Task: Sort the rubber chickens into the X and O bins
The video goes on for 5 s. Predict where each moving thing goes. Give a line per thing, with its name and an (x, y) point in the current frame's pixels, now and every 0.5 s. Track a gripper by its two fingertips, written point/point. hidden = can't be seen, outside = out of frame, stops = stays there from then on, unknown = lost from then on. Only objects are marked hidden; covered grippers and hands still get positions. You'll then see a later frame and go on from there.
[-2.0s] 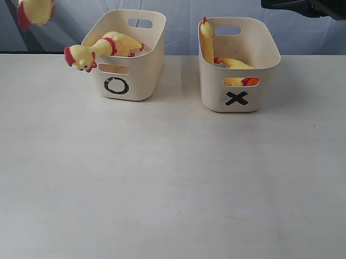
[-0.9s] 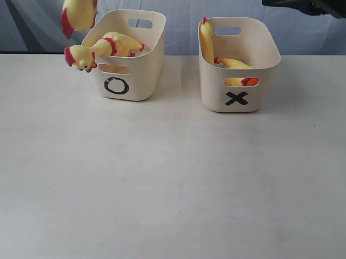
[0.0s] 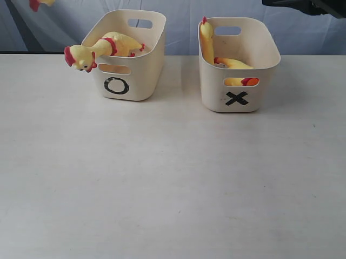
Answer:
yellow rubber chicken: (41, 3) (56, 12) (87, 12) (119, 12) (144, 13) (144, 18) (144, 23) (146, 26) (147, 27) stops
yellow rubber chicken: (104, 50) (104, 50) (104, 50) (104, 50) (104, 50) (105, 52) (106, 53) (107, 56) (107, 59) (108, 62) (108, 62)
cream bin marked O: (128, 57) (128, 57) (128, 57) (128, 57) (127, 57) (127, 58) (126, 60) (128, 62) (129, 64) (131, 67) (131, 67)
left gripper: outside outside outside outside (150, 4)/(146, 2) (158, 16)/(153, 13) (165, 29)/(160, 24) (147, 28)/(151, 21) (123, 24)/(139, 14) (99, 19)/(126, 6) (54, 6)/(55, 0)

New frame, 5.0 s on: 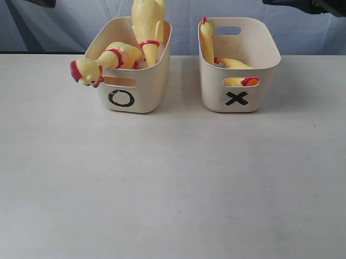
left gripper: (54, 6)/(55, 0) (21, 41)/(22, 24) (8, 99)/(11, 69) (4, 119)/(8, 86) outside outside outside outside outside outside outside

